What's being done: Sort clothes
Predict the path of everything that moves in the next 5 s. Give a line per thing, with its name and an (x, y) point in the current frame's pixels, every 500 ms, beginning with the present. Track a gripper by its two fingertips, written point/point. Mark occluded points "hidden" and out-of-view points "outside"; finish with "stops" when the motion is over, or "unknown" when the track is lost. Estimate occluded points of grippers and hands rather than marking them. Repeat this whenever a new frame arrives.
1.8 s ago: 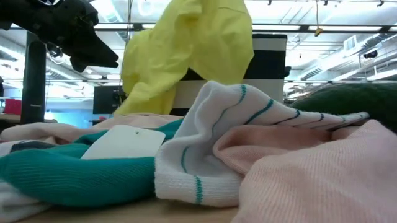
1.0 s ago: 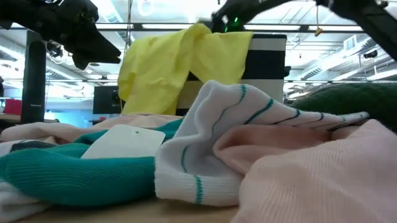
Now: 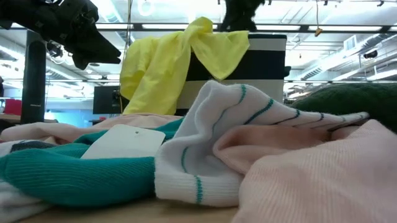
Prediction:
yellow shirt: (172, 63) (172, 63) (172, 64) (177, 57) (179, 57) (181, 55) (184, 52) (185, 51) (185, 51) (186, 50) (195, 54)
black and white striped basket: (212, 83) (212, 83) (212, 83) (212, 83) (212, 83) (212, 83) (212, 83) (212, 83) (212, 83) (212, 83) (221, 85)
robot's right gripper: (219, 30)/(223, 36) (193, 19)/(196, 27) (186, 47)/(186, 49) (196, 18)/(196, 18) (217, 41)/(217, 41) (233, 114)/(233, 114) (235, 112)/(236, 112) (225, 59)/(229, 62) (198, 43)/(202, 51) (193, 104)/(199, 110) (207, 118)/(213, 120)

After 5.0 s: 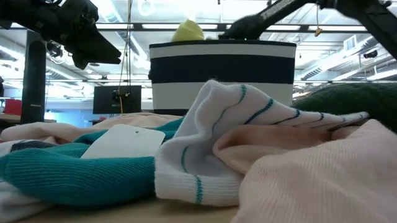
dark green garment: (352, 111) (352, 111) (352, 111) (352, 111) (352, 111) (352, 111) (352, 111) (333, 89) (303, 64) (253, 45) (228, 21)
robot's left gripper: (120, 62)/(121, 55) (120, 62)/(121, 55) (125, 50)/(126, 43) (127, 45)/(126, 37) (126, 44)/(124, 35) (130, 52)/(129, 43) (141, 51)/(139, 41) (143, 53)/(141, 43) stops
robot's right gripper: (207, 114)/(213, 116) (222, 52)/(227, 56) (247, 22)/(251, 27) (296, 15)/(298, 22) (387, 63)/(381, 68) outside outside (351, 39)/(351, 39) outside outside outside

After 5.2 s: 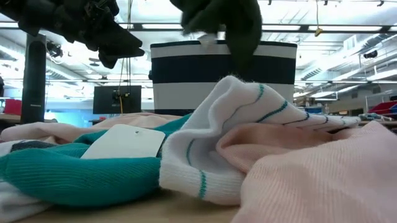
dark green garment: (223, 12) (232, 37) (239, 57) hidden hidden hidden hidden hidden hidden hidden hidden
robot's left gripper: (144, 53)/(142, 45) (143, 55)/(141, 48) (144, 55)/(142, 48) (144, 56)/(142, 48) (144, 56)/(142, 48) (142, 60)/(142, 53) (140, 65)/(140, 57) (139, 62)/(137, 53) (103, 43)/(99, 31) (51, 70)/(46, 57) (111, 100)/(111, 96)
robot's right gripper: outside outside (224, 61)/(224, 61) (209, 118)/(215, 120) (208, 82)/(214, 87) (232, 16)/(237, 22) (264, 7)/(266, 14) (269, 14)/(268, 25) (271, 51)/(271, 60) (270, 51)/(271, 60) (265, 41)/(265, 51)

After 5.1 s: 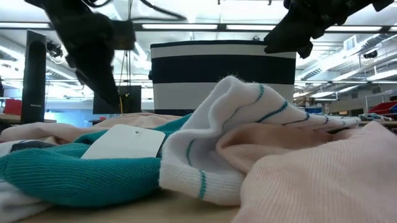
light pink garment: (105, 129) (105, 129) (123, 101) (150, 60) (190, 15) (206, 28) (208, 55) hidden hidden hidden hidden
robot's left gripper: (117, 106)/(118, 102) (132, 128)/(133, 125) (134, 79)/(134, 79) outside outside outside (215, 48)/(215, 48) (220, 102)/(224, 99) (212, 70)/(216, 68) (194, 11)/(196, 5) (169, 44)/(170, 39)
robot's right gripper: (265, 41)/(265, 51) (266, 42)/(266, 52) (266, 42)/(266, 52) (267, 44)/(267, 54) (267, 51)/(267, 60) (266, 53)/(266, 61) (266, 53)/(266, 61) (266, 53)/(266, 61) (267, 53)/(267, 62) (268, 55)/(268, 64) (269, 57)/(269, 65)

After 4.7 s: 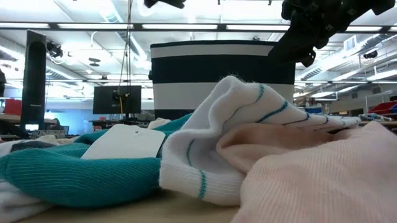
white and pink socks: (166, 131) (166, 131) (166, 131) (166, 131) (170, 118) (188, 67) (208, 17) hidden hidden hidden hidden
robot's left gripper: (183, 9)/(185, 3) (164, 78)/(167, 74) (160, 112)/(160, 113) (165, 130)/(165, 132) (176, 104)/(176, 104) (200, 10)/(200, 10) outside outside (206, 66)/(209, 63) (206, 100)/(211, 97) (201, 57)/(206, 53)

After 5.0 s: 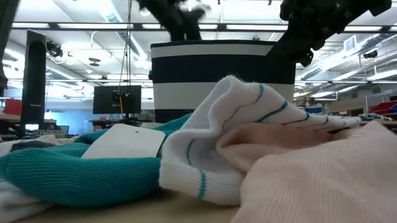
robot's left gripper: (201, 57)/(206, 53) (167, 9)/(170, 0) (100, 26)/(98, 12) (13, 58)/(2, 39) outside outside outside outside outside (240, 30)/(241, 30) (226, 104)/(231, 99)
robot's right gripper: (267, 59)/(267, 66) (267, 59)/(268, 67) (267, 59)/(268, 67) (267, 59)/(268, 67) (267, 59)/(268, 67) (267, 59)/(268, 67) (264, 54)/(265, 62) (262, 49)/(262, 58) (261, 49)/(262, 58) (264, 54)/(264, 62) (265, 55)/(265, 63)

